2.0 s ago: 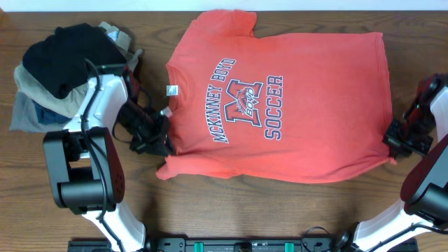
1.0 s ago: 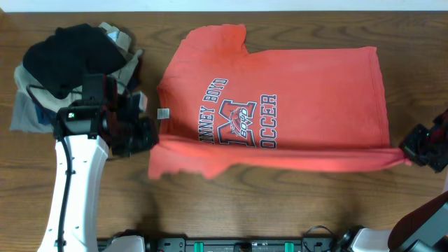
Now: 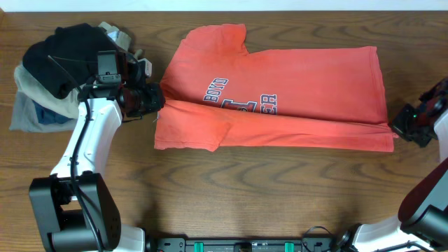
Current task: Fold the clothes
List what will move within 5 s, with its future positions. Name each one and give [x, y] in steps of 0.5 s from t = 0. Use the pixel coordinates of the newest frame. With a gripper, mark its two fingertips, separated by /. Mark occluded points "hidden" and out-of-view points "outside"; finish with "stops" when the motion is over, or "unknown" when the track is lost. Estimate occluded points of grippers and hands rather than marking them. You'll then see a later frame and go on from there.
robot's left gripper: [164, 98]/[165, 97] [165, 102]/[172, 99] [165, 105]/[184, 100] [184, 120]/[202, 119] [185, 120]/[203, 120] [184, 120]/[203, 119] [184, 120]/[203, 119] [185, 118]/[203, 117] [186, 118]/[204, 117] [208, 129]/[226, 136] [218, 139]/[234, 149]
robot's right gripper: [398, 131]/[398, 131] [393, 112]/[400, 116] [383, 117]/[391, 123] [376, 133]/[387, 140] [379, 123]/[388, 131] [379, 120]/[379, 121] [388, 104]/[388, 104] [371, 116]/[380, 124] [370, 136]/[379, 142] stops

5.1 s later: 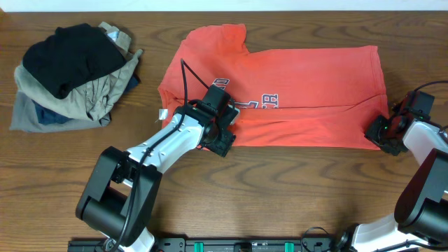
red printed T-shirt: [270, 94] [270, 94] [270, 94] [270, 94] [270, 94] [270, 94] [270, 94] [270, 94] [270, 94] [270, 98] [270, 103]
robot's left gripper: [219, 140]/[234, 149] [224, 143]/[224, 144] [223, 115]/[224, 115] [216, 115]/[230, 121] [168, 118]/[185, 116] [157, 150]/[171, 146] [169, 152]/[181, 150] [168, 153]/[179, 152] [170, 150]/[170, 150] [148, 156]/[149, 156] [144, 170]/[145, 170]
robot's right gripper: [370, 137]/[379, 143] [370, 137]/[379, 143] [370, 137]/[379, 143] [370, 137]/[379, 143] [369, 136]/[379, 143] [369, 137]/[379, 143] [369, 137]/[379, 143] [369, 137]/[379, 143] [369, 137]/[379, 143] [370, 138]/[380, 145] [373, 151]/[387, 160]

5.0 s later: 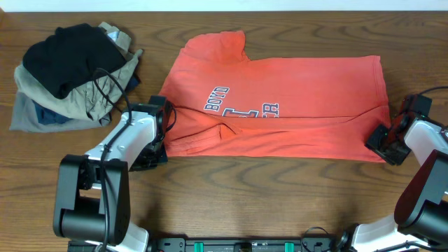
red printed T-shirt: [270, 103] [270, 103] [270, 103] [270, 106] [270, 119] [270, 125] stops
robot's left gripper: [144, 170]/[145, 170] [165, 131]/[166, 131] [175, 139]/[176, 139] [176, 144]/[177, 144] [173, 164]/[174, 164] [167, 164]/[170, 163] [157, 86]/[181, 83] [176, 59]/[196, 60] [188, 67]/[198, 67] [194, 72]/[195, 72] [191, 71]/[191, 71]
robot's right gripper: [373, 151]/[387, 160] [372, 147]/[388, 157] [370, 141]/[386, 150] [371, 146]/[388, 155] [376, 161]/[392, 170] [379, 166]/[395, 177] [379, 108]/[407, 123] [363, 108]/[394, 123] [363, 110]/[391, 124] [370, 104]/[398, 117] [359, 79]/[391, 85]

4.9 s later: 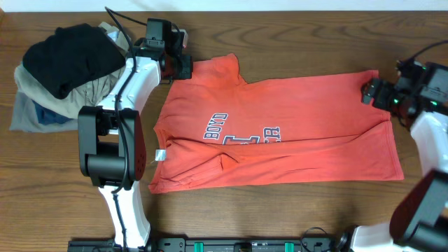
red printed T-shirt: [271, 126] [271, 126] [271, 126] [271, 128] [271, 137] [272, 145] stops
robot's left gripper: [191, 69]/[192, 69] [191, 74]/[191, 74] [191, 77]/[191, 77] [190, 80]/[191, 80] [178, 88]/[179, 88] [171, 126]/[172, 126] [165, 116]/[185, 114] [175, 127]/[191, 125] [186, 126]/[187, 126] stops
robot's right gripper: [361, 86]/[393, 93] [361, 71]/[390, 78] [368, 70]/[376, 72] [376, 81]/[376, 81] [388, 101]/[388, 101] [396, 133]/[399, 133] [396, 135]/[404, 137] [389, 138]/[399, 141] [385, 140]/[401, 145] [378, 144]/[395, 149] [382, 144]/[399, 150]

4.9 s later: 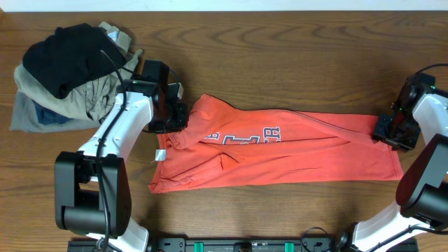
robot's left gripper: [186, 126]/[186, 126] [183, 119]/[184, 119] [183, 119]/[184, 119] [183, 120]/[184, 120] [161, 120]/[162, 120] [152, 144]/[153, 143] [153, 140]/[160, 138] [175, 160]/[185, 158] [177, 165]/[188, 162] [182, 176]/[183, 175] [170, 179]/[170, 179]
robot's right gripper: [380, 144]/[397, 150] [383, 138]/[397, 144] [379, 143]/[390, 149] [384, 144]/[385, 145] [406, 136]/[406, 136] [408, 147]/[408, 147] stops

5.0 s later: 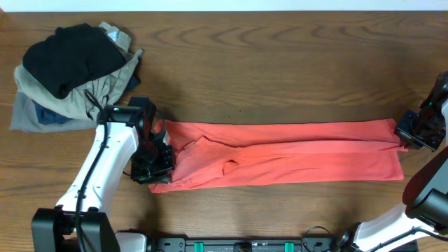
robot's left gripper: [170, 179]/[170, 179] [149, 138]/[150, 138] [149, 155]/[155, 151] [165, 150]/[175, 146] [171, 157]/[180, 154] [180, 158]/[180, 158] [165, 150]/[165, 150] [163, 165]/[164, 164] [160, 165]/[163, 164] [161, 155]/[165, 154] [161, 156]/[165, 155]
robot's right gripper: [408, 147]/[409, 147] [408, 147]/[409, 147] [408, 147]/[409, 148] [408, 147]/[409, 148] [408, 147]/[410, 148] [408, 147]/[410, 148] [408, 147]/[410, 148] [407, 147]/[410, 149] [401, 143]/[419, 151] [386, 149]/[411, 158] [378, 153]/[399, 161]

